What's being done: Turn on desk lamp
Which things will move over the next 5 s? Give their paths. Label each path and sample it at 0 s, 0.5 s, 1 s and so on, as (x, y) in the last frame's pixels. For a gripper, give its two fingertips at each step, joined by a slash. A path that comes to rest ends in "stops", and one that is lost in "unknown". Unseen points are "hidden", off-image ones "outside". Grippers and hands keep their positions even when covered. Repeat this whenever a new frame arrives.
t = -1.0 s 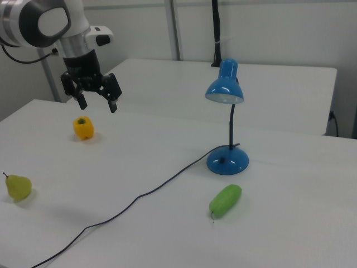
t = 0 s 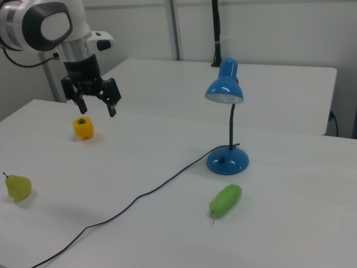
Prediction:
gripper: (113, 115)/(87, 112) (108, 118)/(97, 117) (104, 121)/(103, 121) (126, 136)/(126, 135) (151, 145)/(150, 145) (178, 144)/(178, 144) (199, 148)/(199, 148) (214, 149)/(214, 149) (220, 154)/(220, 154) (223, 157)/(222, 157) (225, 157)/(225, 157)

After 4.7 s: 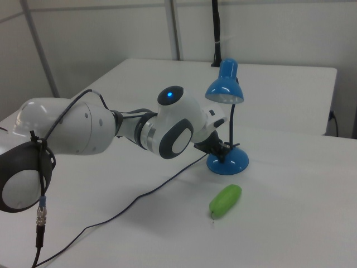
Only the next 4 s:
gripper: (224, 158)/(223, 158) (225, 157)/(225, 157) (226, 155)/(226, 155) (222, 151)/(221, 151) (193, 161)/(193, 161) (162, 151)/(143, 146) (116, 125)/(88, 119) (98, 110)/(73, 102) (107, 103)/(82, 96)

